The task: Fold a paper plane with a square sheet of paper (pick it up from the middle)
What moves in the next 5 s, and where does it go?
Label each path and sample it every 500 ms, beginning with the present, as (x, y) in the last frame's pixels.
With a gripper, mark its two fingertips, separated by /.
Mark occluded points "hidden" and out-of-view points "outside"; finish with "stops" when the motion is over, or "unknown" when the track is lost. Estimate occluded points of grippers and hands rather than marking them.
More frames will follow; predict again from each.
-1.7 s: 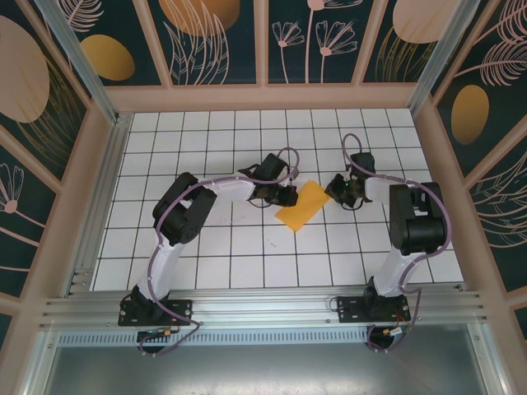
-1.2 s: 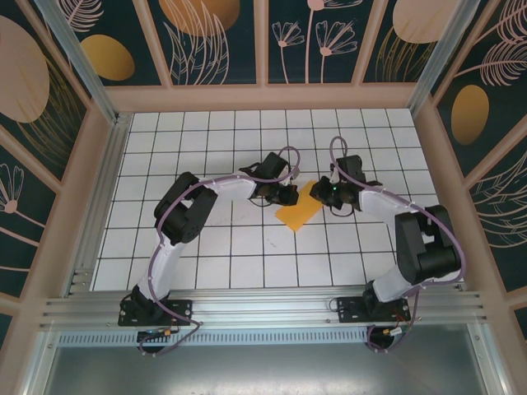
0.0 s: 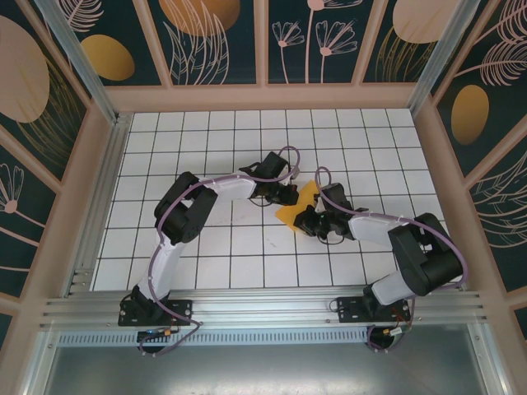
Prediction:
robot's left gripper: (295, 201)/(296, 201) (296, 201)/(296, 201) (297, 199)/(297, 199) (297, 198)/(298, 198) (298, 198)/(298, 198) (298, 198)/(298, 198) (298, 198)/(298, 198) (298, 198)/(298, 198) (297, 198)/(298, 198) (290, 187)/(297, 187) (265, 185)/(273, 184)
robot's right gripper: (294, 225)/(296, 226) (293, 225)/(294, 227) (291, 224)/(293, 225) (292, 225)/(294, 226) (301, 216)/(303, 218) (324, 191)/(326, 192) (327, 192)/(329, 194) (333, 191)/(335, 192) (335, 188)/(340, 192) (323, 192)/(330, 198) (317, 189)/(326, 194)

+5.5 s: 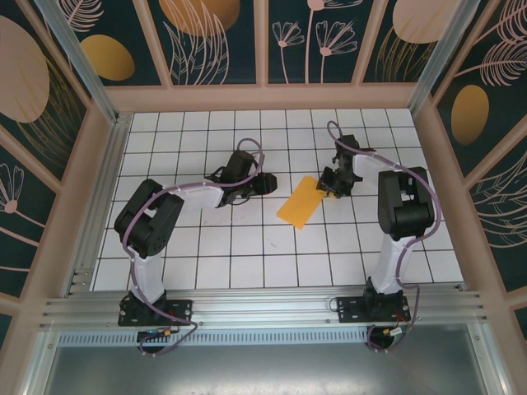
folded orange paper: (303, 202) (303, 200) (303, 198) (303, 196) (303, 196) (304, 196) (304, 196) (300, 196) (295, 199) (291, 203) (289, 204)
robot's left gripper: (267, 184)/(275, 183) (268, 185)/(276, 184) (264, 185)/(271, 184) (242, 183)/(250, 181) (241, 184)/(249, 181) (242, 183)/(250, 181) (245, 183)/(252, 180) (244, 181)/(252, 178) (241, 175)/(249, 173) (250, 183)/(256, 181) (272, 182)/(277, 181)
robot's right gripper: (320, 190)/(327, 194) (313, 177)/(321, 181) (315, 172)/(328, 174) (274, 214)/(288, 206) (280, 219)/(295, 209) (286, 213)/(296, 206) (289, 211)/(290, 210) (283, 207)/(284, 207) (273, 216)/(274, 216) (282, 214)/(283, 214) (291, 215)/(292, 215)

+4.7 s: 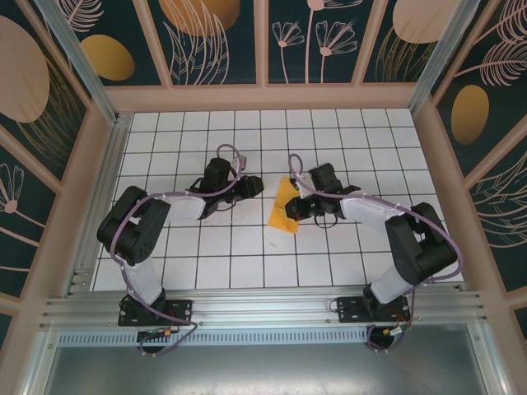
robot's left gripper: (259, 187)/(264, 185) (278, 183)/(283, 181) (286, 193)/(290, 192) (285, 197)/(288, 196) (284, 196)/(288, 195) (283, 187)/(289, 186) (279, 194)/(282, 194) (282, 199)/(286, 199) (283, 203)/(287, 202) (283, 204)/(287, 203) (280, 210)/(282, 210)
robot's right gripper: (285, 212)/(286, 212) (292, 215)/(293, 215) (294, 215)/(295, 215) (292, 215)/(294, 215) (292, 213)/(293, 213) (294, 208)/(295, 208) (294, 207)/(295, 207) (295, 206)/(295, 206) (295, 200)/(296, 200) stops

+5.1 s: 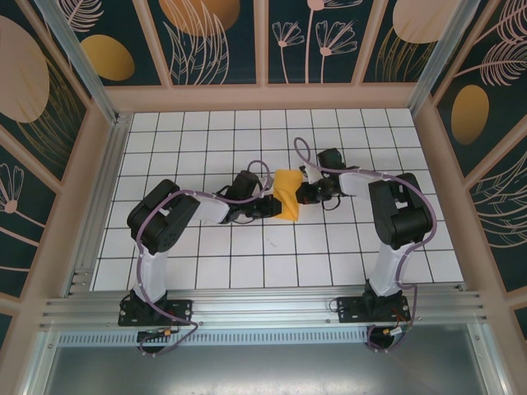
robot's left gripper: (280, 210)/(282, 210) (280, 210)/(282, 210) (280, 210)/(282, 209) (279, 210)/(281, 209) (278, 209)/(280, 208) (278, 209)/(280, 209) (276, 205)/(280, 206) (281, 185)/(284, 184) (282, 184)/(284, 183) (279, 188)/(282, 187) (279, 189)/(282, 187)
robot's right gripper: (297, 199)/(297, 199) (296, 193)/(297, 193) (295, 195)/(295, 195) (294, 191)/(294, 191) (291, 195)/(292, 195) (290, 191)/(290, 191) stops

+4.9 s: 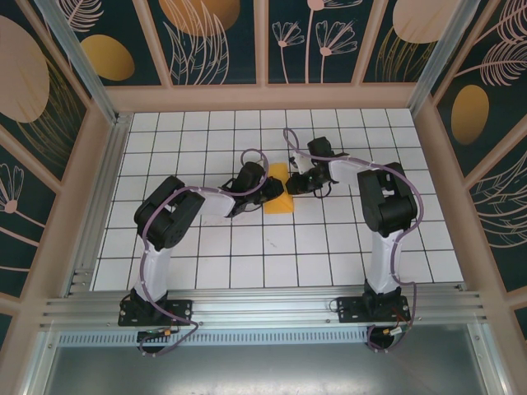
robot's left gripper: (279, 189)/(282, 187) (279, 188)/(282, 187) (279, 189)/(282, 188) (279, 189)/(281, 187) (276, 190)/(281, 189) (275, 161)/(281, 159) (281, 170)/(286, 168) (286, 176)/(290, 175) (285, 175)/(290, 174) (276, 173)/(281, 172) (272, 183)/(276, 182)

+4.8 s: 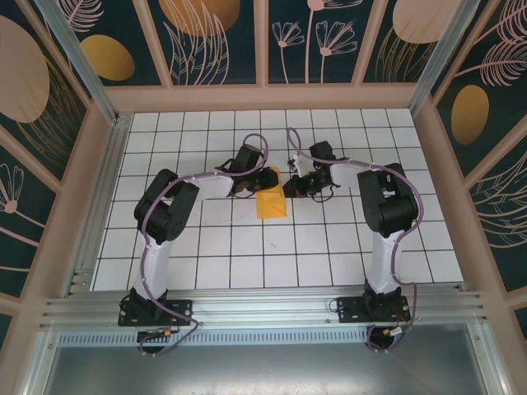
robot's left gripper: (272, 182)/(276, 181) (272, 183)/(276, 183) (273, 182)/(277, 182) (272, 182)/(277, 181) (266, 178)/(270, 178) (266, 180)/(270, 179) (266, 180)/(270, 180) (267, 180)/(271, 180) (266, 164)/(271, 163) (265, 186)/(267, 184) (266, 192)/(267, 190)

